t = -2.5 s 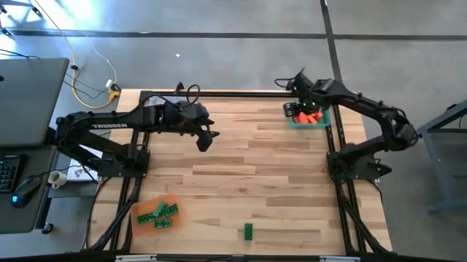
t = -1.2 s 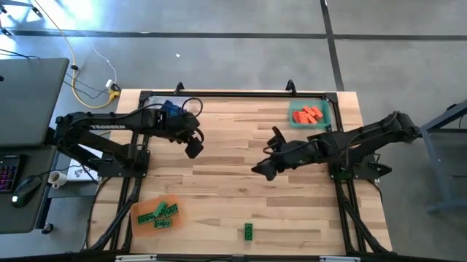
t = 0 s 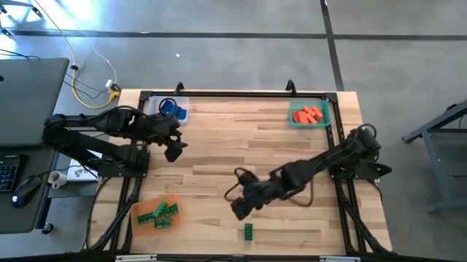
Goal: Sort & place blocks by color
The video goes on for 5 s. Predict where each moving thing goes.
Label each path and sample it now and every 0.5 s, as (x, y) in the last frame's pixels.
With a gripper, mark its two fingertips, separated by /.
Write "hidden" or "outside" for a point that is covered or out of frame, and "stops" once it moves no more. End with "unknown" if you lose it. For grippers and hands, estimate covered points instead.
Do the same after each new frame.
green toy brick: (248, 231) (248, 231) (248, 231) hidden hidden hidden hidden hidden (200, 185) (192, 185) (178, 184)
robot's left gripper: (182, 135)/(187, 145) (181, 131)/(186, 142) (181, 129)/(186, 140) (181, 130)/(186, 140) (181, 129)/(187, 140) (181, 129)/(186, 140) (181, 129)/(186, 140) (181, 130)/(186, 140) (181, 138)/(184, 149) (169, 131)/(171, 142) (170, 131)/(171, 141)
robot's right gripper: (233, 207)/(241, 202) (238, 222)/(248, 219) (242, 229)/(252, 226) (244, 233)/(256, 230) (242, 232)/(254, 230) (245, 232)/(255, 230) (247, 232)/(252, 231) (235, 219)/(240, 218) (218, 192)/(223, 188) (178, 186)/(181, 181) (175, 185)/(176, 181)

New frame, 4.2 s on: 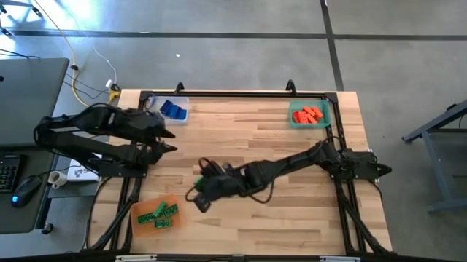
green toy brick: (200, 185) (186, 184) (176, 181) (172, 173) (168, 164) (168, 161) (167, 157) (165, 160) (158, 174) (156, 193) (158, 209)
robot's left gripper: (176, 137)/(178, 149) (168, 130)/(170, 140) (166, 144)/(165, 154) (166, 152)/(163, 162) (171, 156)/(167, 167) (162, 151)/(156, 161) (175, 153)/(170, 165) (175, 157)/(173, 162) (160, 171)/(159, 176) (155, 197)/(153, 202) (154, 207)/(152, 213)
robot's right gripper: (200, 188)/(204, 184) (172, 185)/(173, 180) (175, 187)/(176, 182) (172, 169)/(172, 164) (166, 165)/(167, 159) (166, 161)/(167, 156) (165, 156)/(167, 151) (165, 158)/(167, 151) (168, 157)/(170, 148) (174, 144)/(178, 134) (176, 141)/(180, 132)

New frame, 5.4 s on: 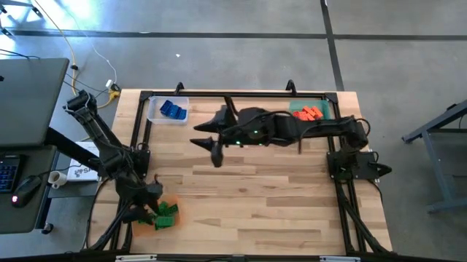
robot's left gripper: (158, 215)/(152, 224) (195, 178)/(191, 188) (178, 144)/(176, 155) (179, 143)/(178, 152) (183, 144)/(183, 154) stops
robot's right gripper: (189, 139)/(192, 129) (232, 127)/(237, 116) (274, 120)/(281, 111) (278, 131)/(281, 123) (287, 143)/(286, 135) (289, 146)/(288, 138) (292, 148)/(291, 140) stops

